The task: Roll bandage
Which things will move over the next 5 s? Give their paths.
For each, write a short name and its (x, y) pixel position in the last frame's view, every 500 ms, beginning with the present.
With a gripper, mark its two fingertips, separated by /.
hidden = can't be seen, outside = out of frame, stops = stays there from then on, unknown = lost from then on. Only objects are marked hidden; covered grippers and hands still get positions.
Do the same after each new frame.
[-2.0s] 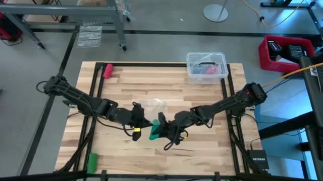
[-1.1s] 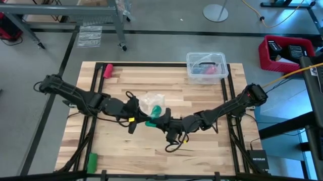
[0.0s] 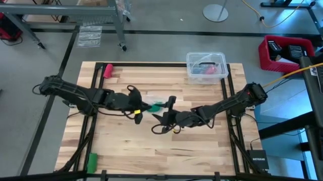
teal bandage roll: (156, 107) (154, 112) (154, 117) (158, 121) (159, 124) (152, 121) (152, 117) (153, 112) (152, 112) (152, 113) (153, 117)
clear zip bag: (155, 104) (154, 110) (154, 116) (158, 120) (159, 123) (154, 120) (152, 116) (151, 111) (152, 111) (152, 112) (153, 117)
robot's left gripper: (152, 107)/(152, 107) (149, 110)/(149, 110) (149, 120)/(149, 120) (151, 121)/(151, 121) (150, 121)/(150, 121) (144, 117)/(144, 118) (140, 105)/(140, 111) (140, 108)/(141, 113) (137, 107)/(138, 112) (139, 109)/(139, 112) (137, 111)/(137, 111)
robot's right gripper: (153, 114)/(155, 105) (165, 121)/(166, 111) (164, 122)/(164, 115) (163, 121)/(163, 116) (162, 121)/(162, 120) (163, 117)/(163, 117) (163, 115)/(163, 115) (159, 107)/(159, 106) stops

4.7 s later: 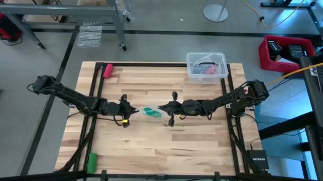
teal bandage roll: (152, 113) (153, 120) (153, 128) (153, 131) (152, 127) (151, 124) (152, 124) (152, 123) (151, 123) (148, 121) (146, 131)
clear zip bag: (152, 112) (153, 120) (154, 129) (154, 133) (156, 130) (157, 128) (158, 128) (158, 128) (158, 127) (155, 124) (155, 129)
robot's left gripper: (139, 111)/(139, 111) (132, 111)/(132, 111) (132, 111)/(132, 112) (137, 125)/(137, 130) (142, 136)/(141, 141) (142, 134)/(141, 139) (152, 133)/(151, 137) (154, 138)/(152, 142) (155, 135)/(155, 137) (154, 136)/(154, 136) (154, 139)/(154, 139)
robot's right gripper: (158, 107)/(158, 107) (160, 110)/(160, 109) (159, 114)/(160, 107) (164, 126)/(163, 119) (160, 135)/(159, 129) (158, 117)/(157, 111) (163, 117)/(163, 110) (166, 119)/(166, 113) (165, 119)/(165, 113) (167, 122)/(166, 115) (167, 135)/(165, 128)

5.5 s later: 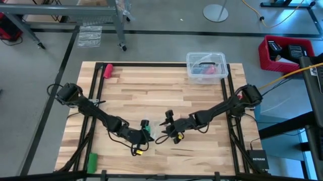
teal bandage roll: (146, 131) (146, 130) (146, 129) (146, 125) (148, 123) stops
robot's left gripper: (154, 139)/(154, 139) (154, 140)/(154, 140) (153, 139)/(153, 140) (148, 135)/(148, 140) (143, 131)/(144, 135) (147, 133)/(148, 137) (145, 133)/(146, 138) (146, 133)/(146, 137) (146, 133)/(146, 137) (146, 134)/(147, 138) (149, 135)/(149, 139)
robot's right gripper: (162, 131)/(160, 124) (160, 125)/(160, 124) (161, 126)/(161, 126) (161, 126)/(161, 126) (159, 125)/(159, 125) (159, 125)/(159, 125) (165, 132)/(164, 129) (164, 133)/(162, 127) (163, 129)/(161, 125) (162, 130)/(162, 130) (159, 131)/(159, 131)

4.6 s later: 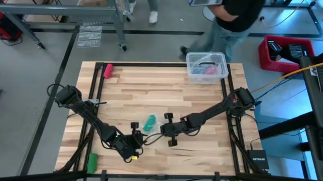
robot's left gripper: (147, 135)/(147, 139) (149, 134)/(149, 138) (148, 135)/(149, 136) (148, 135)/(149, 137) (149, 134)/(150, 138) (150, 135)/(150, 135) stops
robot's right gripper: (161, 131)/(161, 130) (159, 131)/(159, 131) (160, 131)/(160, 131) (160, 131)/(160, 131) (160, 131)/(160, 131) (160, 132)/(160, 132) (157, 132)/(156, 126) (150, 135)/(149, 130) (150, 133)/(149, 130) (151, 132)/(151, 132) (154, 132)/(154, 131)

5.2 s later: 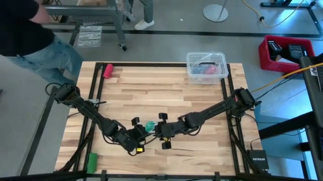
teal bandage roll: (150, 127) (150, 126) (150, 126) (151, 126) (151, 126) (151, 126) (152, 125) (152, 124) (153, 124) (153, 123) (157, 122)
clear zip bag: (153, 130) (152, 129) (153, 129) (153, 130) (153, 130) (153, 129) (154, 129) (155, 128) (156, 128) (157, 127) (161, 127)
robot's right gripper: (154, 135)/(153, 131) (152, 134)/(151, 130) (151, 134)/(150, 132) (152, 133)/(151, 132) (152, 133)/(152, 132) (152, 133)/(152, 132) (152, 133)/(152, 132) (154, 132)/(153, 131) (161, 132)/(161, 130) (171, 129)/(171, 128) (175, 128)/(175, 126)

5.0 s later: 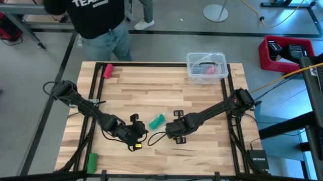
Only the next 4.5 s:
robot's left gripper: (148, 131)/(148, 131) (151, 127)/(151, 130) (148, 125)/(149, 128) (149, 124)/(150, 128) (151, 118)/(152, 121) (152, 112)/(153, 115) stops
robot's right gripper: (175, 128)/(175, 126) (169, 131)/(169, 124) (170, 132)/(169, 125) (177, 120)/(176, 113) (190, 91)/(193, 85) (204, 63)/(208, 56) (206, 67)/(208, 61) (205, 65)/(207, 59) (207, 63)/(207, 61) (208, 59)/(208, 58)

